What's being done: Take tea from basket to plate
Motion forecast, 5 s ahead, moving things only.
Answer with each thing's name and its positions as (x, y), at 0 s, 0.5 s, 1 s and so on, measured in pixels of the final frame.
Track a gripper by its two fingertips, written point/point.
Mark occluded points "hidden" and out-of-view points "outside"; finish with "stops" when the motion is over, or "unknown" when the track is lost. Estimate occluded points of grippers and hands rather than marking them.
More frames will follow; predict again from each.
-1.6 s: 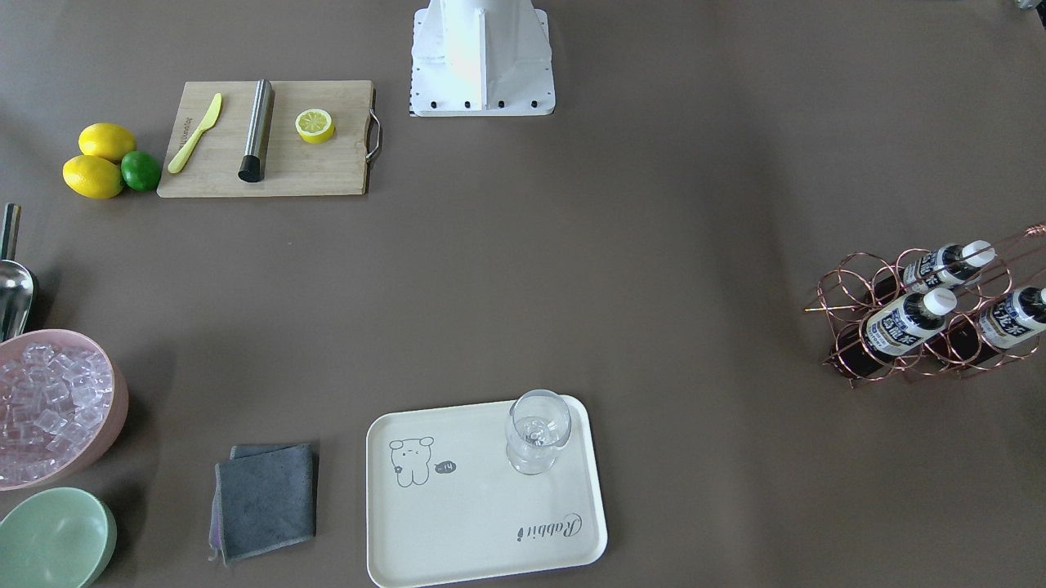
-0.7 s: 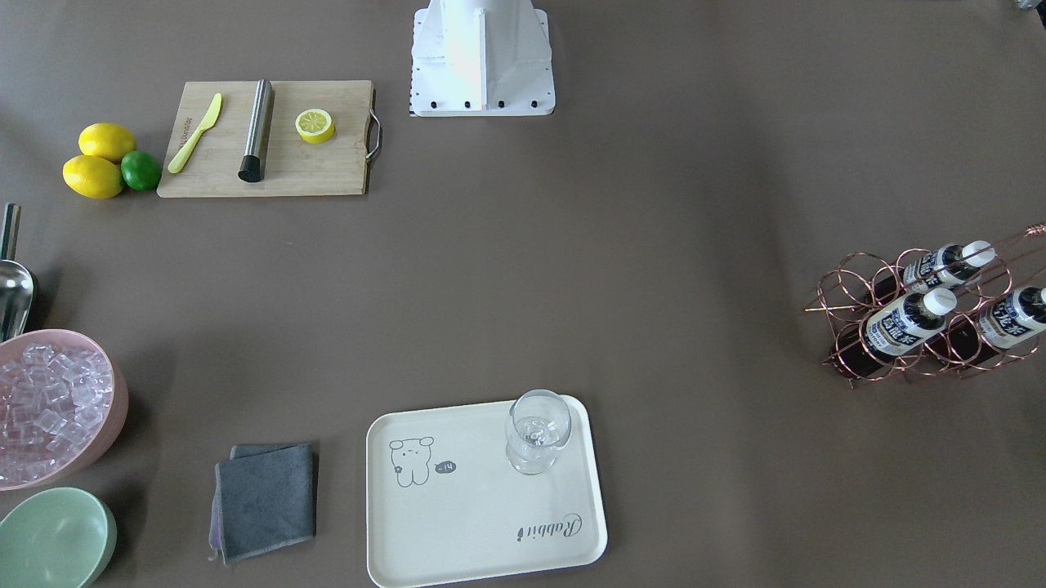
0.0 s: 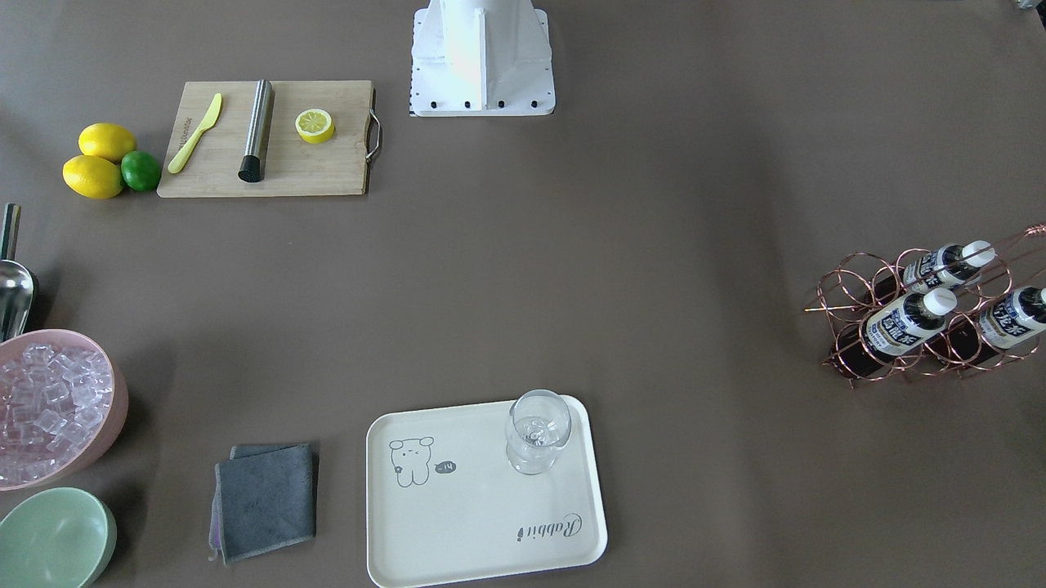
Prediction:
robot's left gripper: outside outside outside outside outside outside outside outside outside/(1042, 211) outside/(1040, 224) outside/(1044, 241)

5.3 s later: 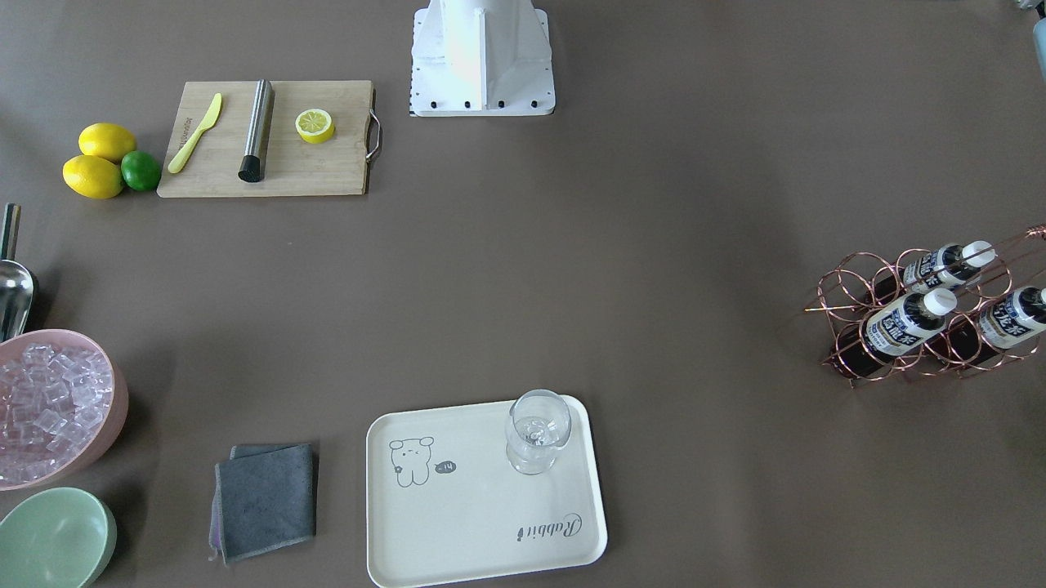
copper wire basket: (925, 312) (925, 299) (924, 290) (923, 290) (904, 287) (868, 283) (830, 278) (755, 262) (679, 245) (597, 231) (529, 222)
white-capped tea bottle: (892, 333) (891, 331) (890, 330) (888, 329) (865, 323) (820, 312) (773, 301) (697, 288) (621, 275) (540, 262) (474, 254)
white-capped tea bottle: (928, 276) (928, 266) (928, 259) (927, 257) (910, 253) (875, 246) (838, 239) (759, 224) (680, 209) (596, 195) (527, 186)
white-capped tea bottle: (997, 327) (1003, 316) (1006, 308) (1006, 307) (986, 307) (947, 308) (905, 307) (827, 286) (749, 265) (666, 246) (596, 235)
robot's left gripper: outside/(1044, 241) outside/(1044, 236) outside/(1043, 228) outside/(1039, 227) (998, 241)/(992, 227) (954, 231)/(949, 218) (897, 196)/(894, 183) (847, 184)/(843, 172) (744, 183)/(740, 171) (612, 166)/(609, 154) (531, 150)/(527, 140)
robot's right gripper: outside outside outside outside outside outside outside outside outside (11, 294)/outside (147, 252)/(83, 309)

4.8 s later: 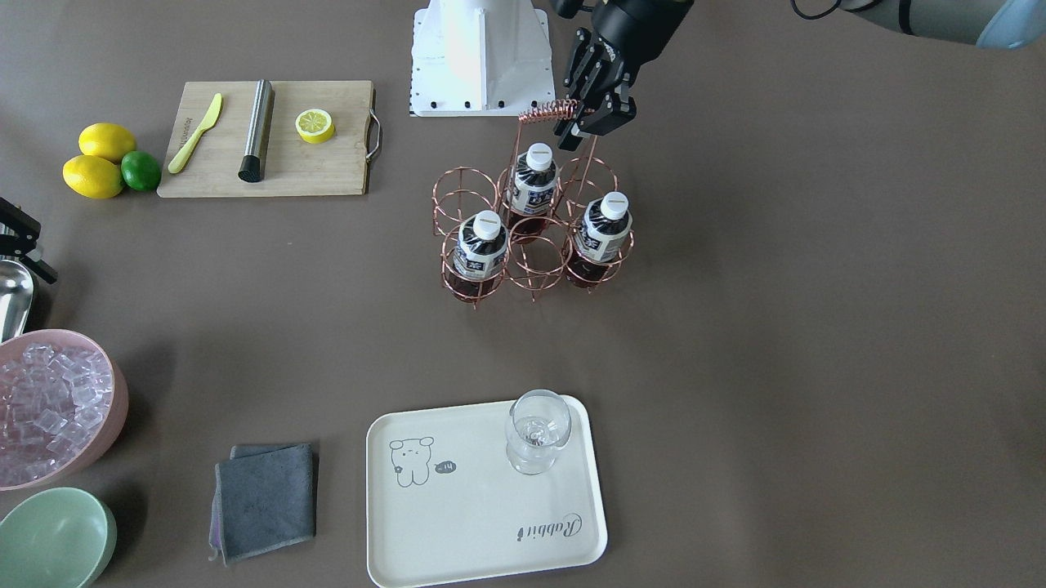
copper wire basket: (533, 222) (521, 220) (509, 218) stops
white-capped tea bottle: (477, 255) (466, 251) (456, 247) (450, 245) (449, 244) (448, 243) stops
white-capped tea bottle: (531, 186) (518, 184) (506, 182) stops
white-capped tea bottle: (600, 237) (586, 231) (571, 226) (565, 223) stops
robot's left gripper: (543, 151)/(539, 140) (523, 150)/(520, 139) stops
robot's right gripper: (91, 268)/(19, 321) (284, 210)/(236, 271) (375, 158)/(340, 222) (412, 162)/(377, 222) (435, 178)/(399, 234) (451, 183)/(414, 239) (459, 189)/(424, 242) (474, 192)/(441, 241) (476, 201)/(453, 236) (474, 204)/(454, 233) (468, 212)/(455, 230)

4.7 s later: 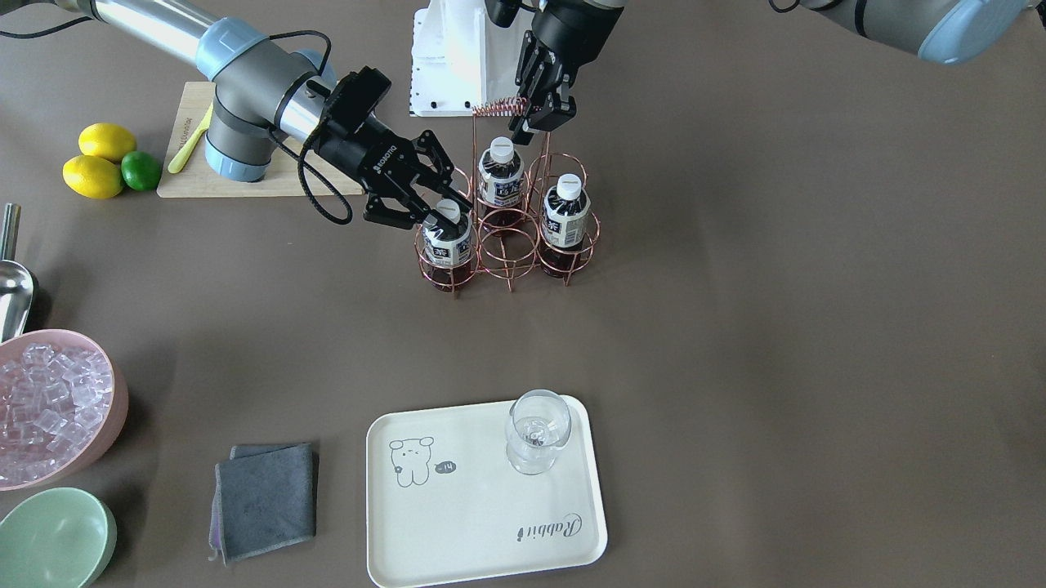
copper wire basket: (503, 217) (504, 218) (505, 219) (505, 219) (525, 221) (566, 226) (607, 231) (694, 244) (790, 267) (885, 300) (935, 313)
white-capped tea bottle: (448, 243) (448, 229) (449, 215) (429, 223) (410, 277) (409, 361) (409, 446) (413, 474) (417, 478) (420, 470) (422, 467)
white-capped tea bottle: (500, 181) (501, 182) (501, 183) (502, 183) (522, 186) (562, 192) (602, 198) (690, 212) (788, 236) (885, 270) (939, 283)
white-capped tea bottle: (564, 220) (565, 221) (565, 222) (565, 222) (587, 226) (631, 234) (675, 242) (766, 259) (863, 289) (953, 330) (1002, 346)
robot's left gripper: (517, 148)/(514, 138) (517, 148)/(514, 138) (517, 149)/(514, 138) (517, 148)/(514, 138) (523, 149)/(520, 139) (575, 156)/(571, 145) (671, 156)/(666, 145) (791, 172)/(784, 161) (909, 203)/(902, 192) (1025, 242)/(1019, 229) outside
robot's right gripper: (470, 211)/(455, 232) (469, 205)/(456, 224) (469, 171)/(453, 192) (445, 171)/(426, 194) (358, 292)/(333, 316) (371, 419)/(343, 444) (420, 459)/(393, 481) (429, 481)/(403, 502) (437, 480)/(411, 499) (441, 476)/(416, 495) (460, 452)/(401, 498)

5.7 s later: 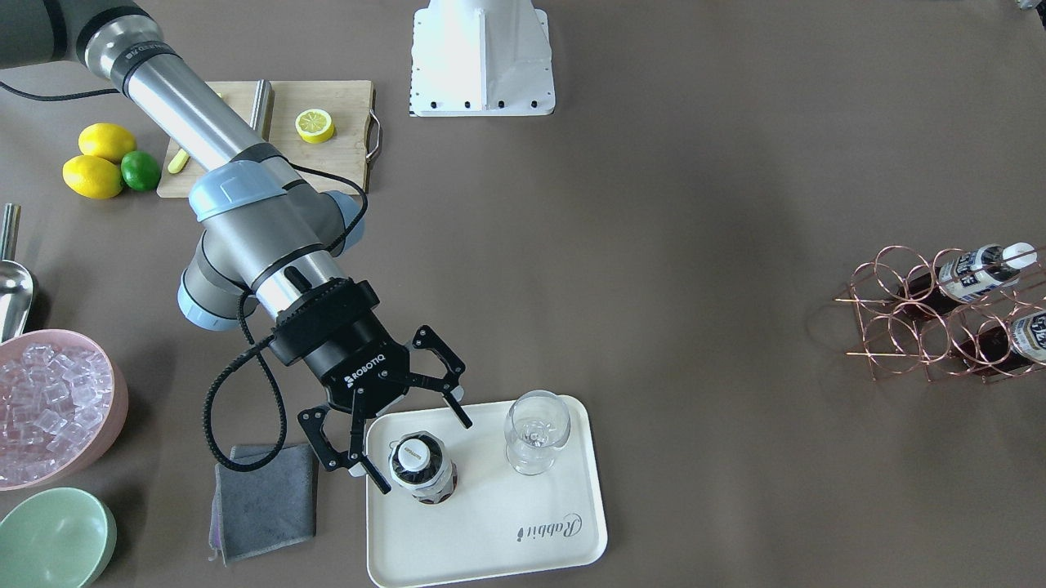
white-capped tea bottle: (966, 279) (961, 277) (956, 274) (953, 271) (953, 267) (953, 263) (953, 264) (953, 268) (953, 271) (948, 272) (940, 270)
white-capped tea bottle: (1025, 341) (1021, 338) (1016, 334) (1014, 330) (1015, 325) (1016, 320) (1016, 321) (1015, 326) (1014, 330) (1010, 332) (1005, 332)
robot's right gripper: (445, 427)/(368, 486) (363, 371)/(281, 425) (246, 359)/(148, 389) (29, 375)/outside outside outside outside outside outside outside outside

